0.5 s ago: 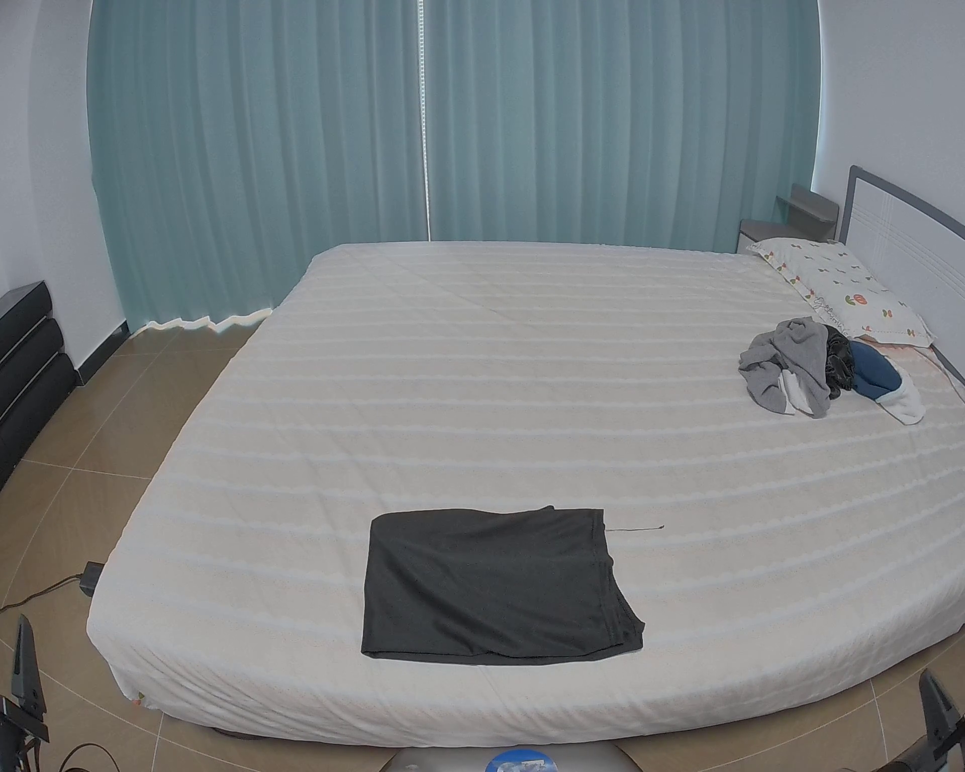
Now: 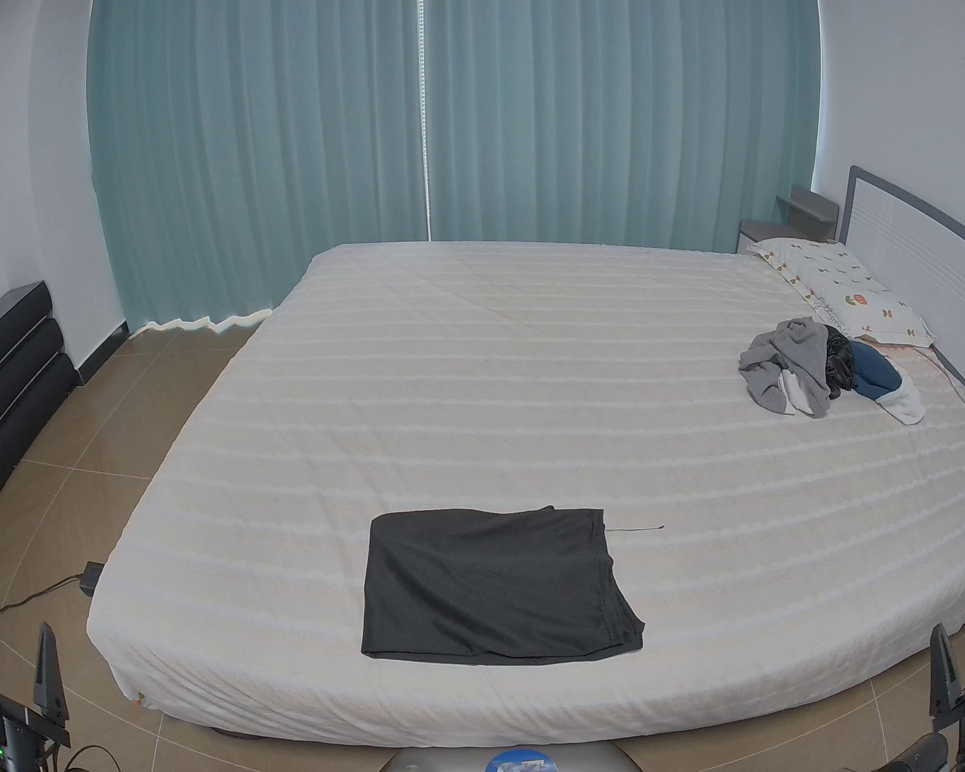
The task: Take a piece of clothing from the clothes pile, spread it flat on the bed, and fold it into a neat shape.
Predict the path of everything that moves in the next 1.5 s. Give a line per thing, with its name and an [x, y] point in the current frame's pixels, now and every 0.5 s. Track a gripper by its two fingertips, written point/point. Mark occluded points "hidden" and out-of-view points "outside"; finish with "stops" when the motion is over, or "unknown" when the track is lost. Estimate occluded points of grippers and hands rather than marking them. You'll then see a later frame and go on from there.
robot's left gripper: outside/[52, 630] [23, 632]/[85, 656] [46, 644]/[112, 678] [46, 642]/[113, 679]
robot's right gripper: [939, 621]/outside [915, 639]/outside [907, 647]/[958, 615] [907, 648]/[958, 614]

